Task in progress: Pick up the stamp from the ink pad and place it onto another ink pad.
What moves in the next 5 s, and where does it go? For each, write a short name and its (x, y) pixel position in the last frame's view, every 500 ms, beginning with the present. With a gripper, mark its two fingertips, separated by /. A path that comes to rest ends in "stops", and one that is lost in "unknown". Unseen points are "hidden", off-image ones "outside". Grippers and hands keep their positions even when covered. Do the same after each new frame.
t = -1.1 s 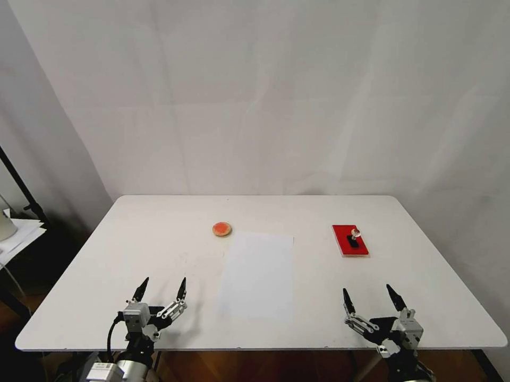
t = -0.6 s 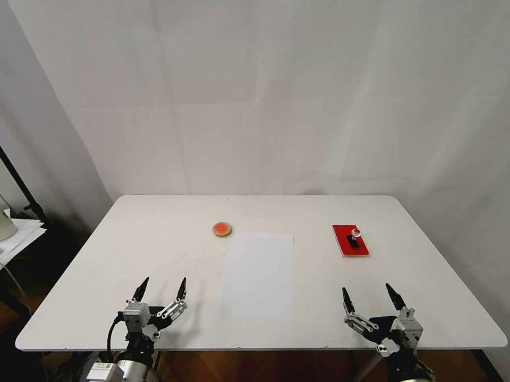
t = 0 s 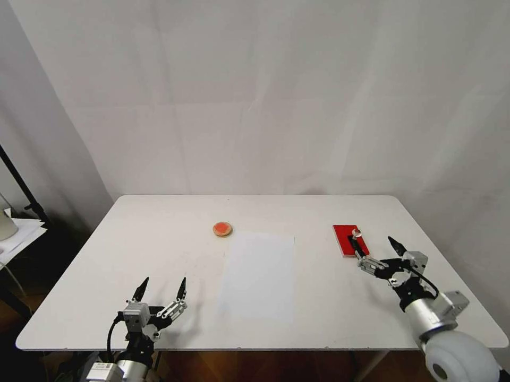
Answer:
black stamp with clear knob: (354, 238) (354, 238) (354, 238) (354, 236) (354, 233) (338, 228) (268, 223) (257, 241) (255, 236) (220, 215) (218, 220)
robot's right gripper: (390, 236)/(356, 238) (380, 234)/(350, 235) (373, 234)/(345, 234) (362, 232)/(349, 232) (358, 233)/(355, 233) (334, 214)/(331, 214) (253, 224)/(250, 225) (256, 238)/(253, 239) (252, 228)/(250, 230) (215, 208)/(213, 209) (217, 214)/(214, 215)

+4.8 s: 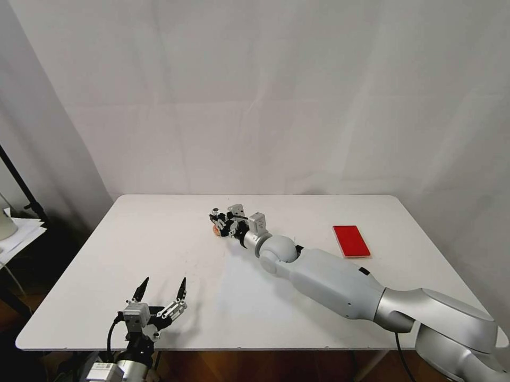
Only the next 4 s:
robot's right gripper: (214, 212)/(211, 213) (220, 217)/(217, 218) (223, 216)/(214, 220) (228, 213)/(206, 224) (247, 216)/(223, 232) (332, 207)/(301, 222) (403, 262)/(359, 264) (402, 288)/(358, 290) (398, 285)/(355, 288)

